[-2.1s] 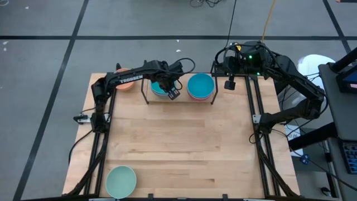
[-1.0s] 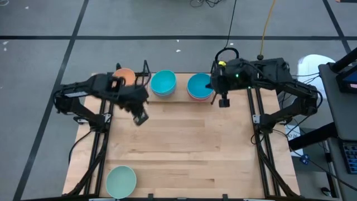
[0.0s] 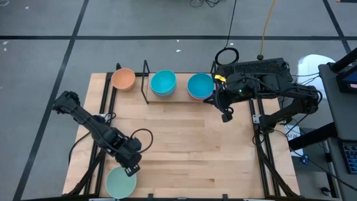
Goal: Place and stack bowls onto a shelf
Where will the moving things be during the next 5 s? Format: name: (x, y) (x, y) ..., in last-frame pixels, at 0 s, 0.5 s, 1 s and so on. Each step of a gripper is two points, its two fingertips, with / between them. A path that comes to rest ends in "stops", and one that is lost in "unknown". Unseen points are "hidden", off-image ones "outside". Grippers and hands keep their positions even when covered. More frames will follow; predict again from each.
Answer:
pale green bowl: (121, 182) (121, 182) (121, 182) (122, 182) (123, 181) (124, 181) (136, 169) (145, 136) (157, 95) (162, 79) (162, 80)
robot's left gripper: (129, 163)/(129, 164) (129, 167)/(130, 167) (127, 164)/(127, 168) (123, 167)/(122, 170) (123, 164)/(122, 167) (124, 165)/(124, 166) (136, 162)/(136, 162) (144, 124)/(144, 124) (150, 81)/(150, 81) (158, 71)/(158, 71) (156, 72)/(156, 72)
robot's right gripper: (203, 101)/(203, 101) (203, 102)/(203, 102) (203, 102)/(203, 102) (203, 102)/(203, 102) (203, 102)/(203, 102) (203, 102)/(203, 102) (203, 96)/(203, 96) (205, 88)/(205, 88) (212, 77)/(212, 77) (216, 68)/(216, 68) (218, 65)/(218, 65)

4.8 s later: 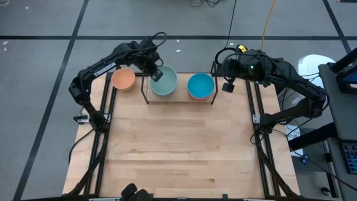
robot's left gripper: (156, 73)/(157, 73) (153, 72)/(153, 72) (154, 73)/(156, 74) (147, 66)/(149, 67) (121, 72)/(124, 73) (123, 85)/(125, 85) (120, 88)/(123, 87) (120, 87)/(122, 87) (125, 81)/(127, 79) (125, 91)/(127, 89) (129, 90)/(131, 89)

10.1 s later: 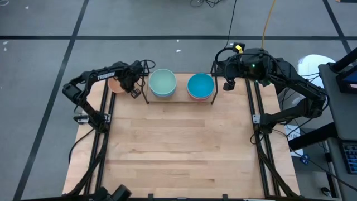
orange bowl: (118, 83) (116, 69) (134, 81) (150, 102) (163, 121) (170, 127) (173, 131) (173, 133) (172, 134) (172, 133) (172, 130)
robot's left gripper: (128, 91)/(128, 91) (127, 77)/(127, 78) (140, 87)/(140, 87) (149, 122)/(149, 122) (154, 137)/(154, 138) (163, 142)/(162, 143) (166, 146)/(166, 146) (166, 147)/(166, 147) (165, 145)/(165, 146) (165, 143)/(165, 144) (165, 140)/(164, 142)
robot's right gripper: (217, 62)/(217, 62) (216, 62)/(216, 62) (216, 62)/(216, 62) (206, 80)/(206, 78) (190, 112)/(188, 108) (185, 117)/(182, 111) (188, 124)/(184, 119) (185, 133)/(181, 128) (183, 135)/(181, 134) (184, 136)/(184, 135) (185, 134)/(185, 134)

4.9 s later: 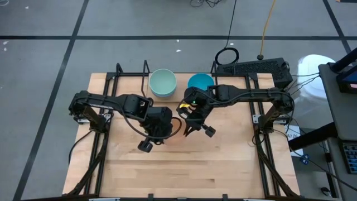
orange bowl: (172, 131) (172, 128) (172, 127) (171, 125) (170, 123) (170, 120) (172, 116) (183, 103) (193, 89) (201, 80) (200, 84)
robot's left gripper: (165, 141)/(164, 142) (165, 139)/(165, 140) (165, 138)/(164, 139) (167, 132)/(166, 134) (166, 130)/(165, 132) (166, 127)/(165, 129) (168, 122)/(168, 123) (172, 116)/(172, 118) (172, 114)/(171, 115) (170, 111)/(170, 113) (170, 111)/(170, 112)
robot's right gripper: (185, 135)/(185, 135) (185, 133)/(185, 133) (186, 132)/(186, 132) (185, 130)/(185, 130) (185, 128)/(185, 128) (187, 124)/(187, 124) (186, 122)/(186, 122) (188, 122)/(188, 122) (192, 102)/(192, 102) (206, 92)/(206, 92) (204, 93)/(204, 93)

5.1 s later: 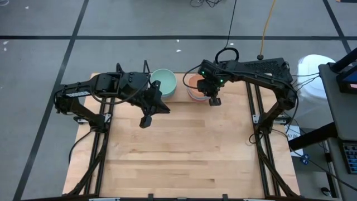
robot's left gripper: (170, 111)/(170, 113) (170, 111)/(170, 113) (162, 106)/(162, 108) (142, 95)/(142, 97) (118, 93)/(117, 95) (91, 91)/(91, 93) (75, 92)/(75, 94) (68, 94)/(68, 96) (51, 94)/(50, 96) (47, 105)/(46, 107) (57, 114)/(56, 116)
robot's right gripper: (204, 95)/(204, 94) (204, 95)/(204, 91) (205, 93)/(204, 89) (220, 89)/(220, 83) (236, 85)/(237, 80) (253, 87)/(254, 82) (275, 90)/(276, 84) (286, 93)/(286, 87) (283, 103)/(283, 97) (263, 104)/(263, 99) (240, 106)/(241, 101)

